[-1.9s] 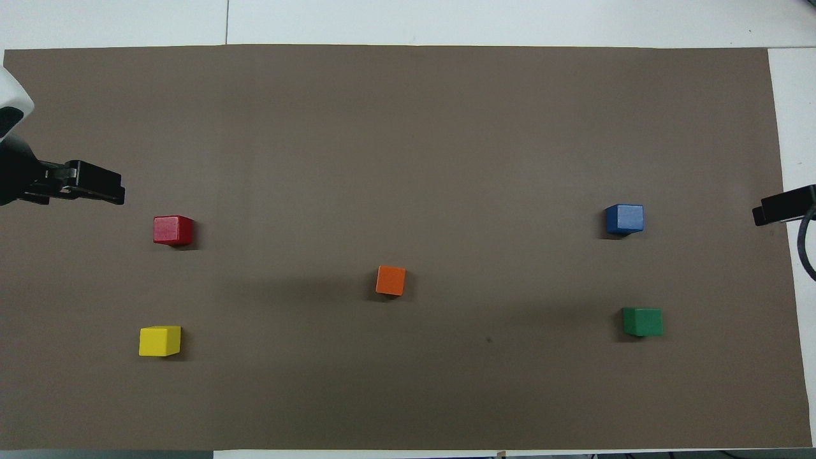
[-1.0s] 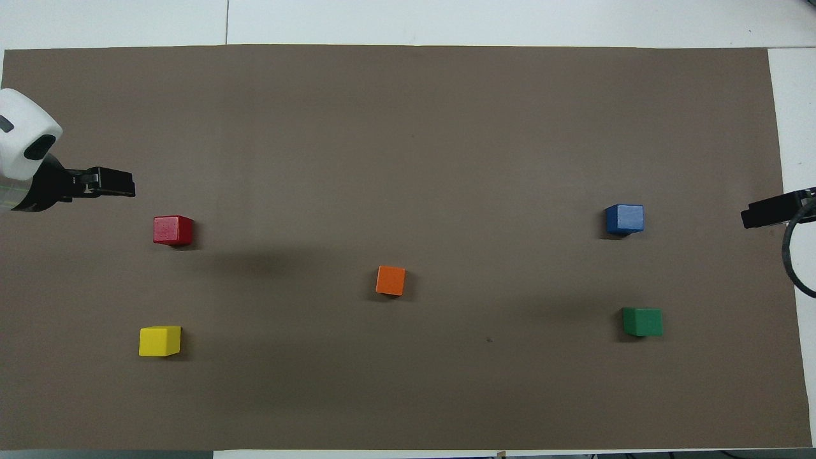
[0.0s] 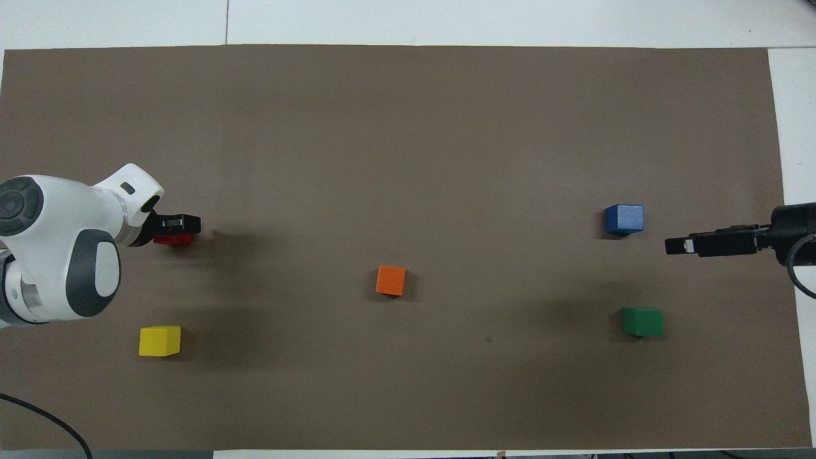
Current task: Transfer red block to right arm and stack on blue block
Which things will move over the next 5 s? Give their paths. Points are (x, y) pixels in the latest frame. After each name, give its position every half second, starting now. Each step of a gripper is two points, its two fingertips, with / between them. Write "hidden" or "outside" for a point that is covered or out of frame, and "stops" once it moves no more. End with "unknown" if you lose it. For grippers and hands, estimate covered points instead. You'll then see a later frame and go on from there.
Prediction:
red block: (173, 231) (174, 234) (199, 231) (301, 280) (400, 315) (453, 341) stops
robot's left gripper: (193, 225)/(151, 229) (189, 231)/(163, 234) (214, 213)/(185, 228) (305, 258)/(281, 293) (435, 288)/(430, 332) (462, 320)/(461, 362) (461, 313)/(461, 354) (460, 315)/(460, 356) stops
robot's right gripper: (687, 239)/(666, 245) (632, 243)/(638, 244) (567, 261)/(601, 259) (522, 290)/(576, 291) (473, 308)/(528, 311) (446, 317)/(497, 322) (440, 331)/(493, 340) (442, 340)/(497, 349) (437, 346)/(483, 353) (434, 348)/(468, 354) (434, 348)/(467, 354)

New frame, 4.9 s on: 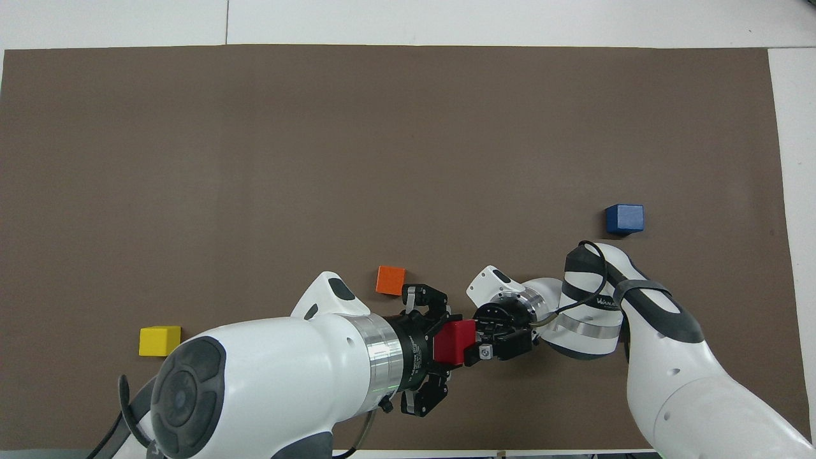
red block: (451, 342) (450, 340) (456, 328) (480, 287) (506, 256) (532, 255) (561, 255) (599, 249) (631, 233) (645, 225) (646, 223)
robot's left gripper: (456, 317)/(456, 358) (403, 309)/(401, 382) (286, 256)/(268, 322) (155, 223)/(124, 278) (112, 208)/(52, 243) (106, 179)/(32, 185) (96, 202)/(20, 204) (123, 219)/(50, 217) (113, 206)/(39, 205) (111, 196)/(37, 196) (111, 185)/(37, 184)
robot's right gripper: (434, 348)/(468, 354) (433, 348)/(467, 354) (435, 339)/(469, 345) (475, 291)/(512, 293) (505, 251)/(533, 245) (526, 260)/(530, 256) (565, 271)/(555, 271) (626, 252)/(604, 257) (657, 238)/(627, 243) (663, 231)/(634, 231) (654, 231)/(626, 231)

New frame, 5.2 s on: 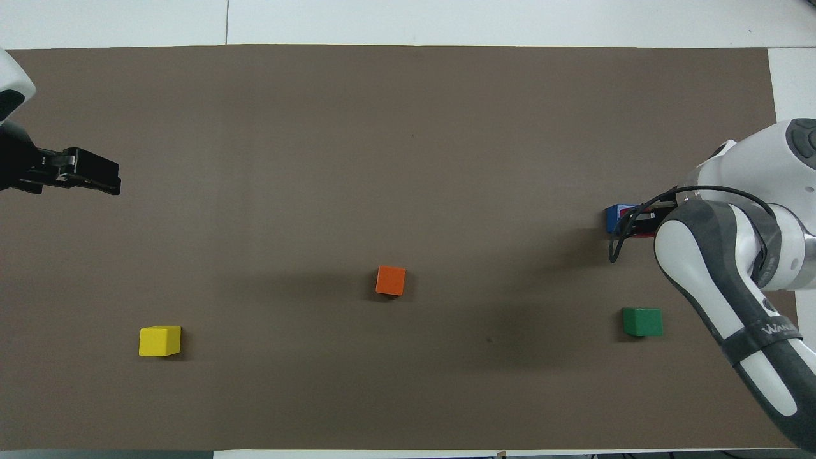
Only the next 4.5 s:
robot's right gripper: (656, 232)/(628, 234) (658, 230)/(630, 233) (655, 225)/(627, 227) (655, 223)/(627, 223) (665, 224)/(619, 225) (685, 204)/(634, 207) (750, 174)/(688, 184) (813, 209)/(743, 218) outside/(749, 222) outside/(750, 220)

